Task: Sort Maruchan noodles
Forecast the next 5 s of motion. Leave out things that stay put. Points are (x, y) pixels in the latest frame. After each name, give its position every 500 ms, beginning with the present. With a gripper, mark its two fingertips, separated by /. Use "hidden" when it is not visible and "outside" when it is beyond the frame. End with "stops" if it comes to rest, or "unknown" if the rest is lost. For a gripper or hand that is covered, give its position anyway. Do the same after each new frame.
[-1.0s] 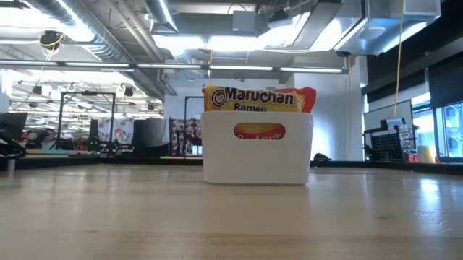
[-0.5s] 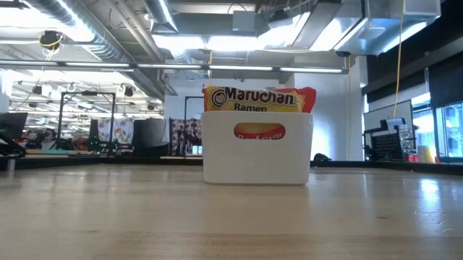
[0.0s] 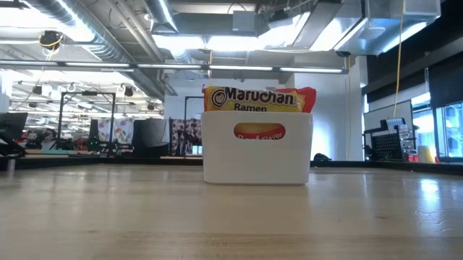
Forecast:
robot's left gripper: outside outside outside (192, 15)/(192, 13) (162, 58)/(162, 58) (138, 62)/(138, 62) (129, 61)/(129, 61) (120, 63)/(120, 63) (124, 68)/(124, 68) stops
robot's right gripper: outside outside outside outside (372, 23)/(368, 27) (361, 43)/(358, 46) (368, 45)/(366, 48) (380, 45)/(377, 48) (379, 49)/(376, 52) stops

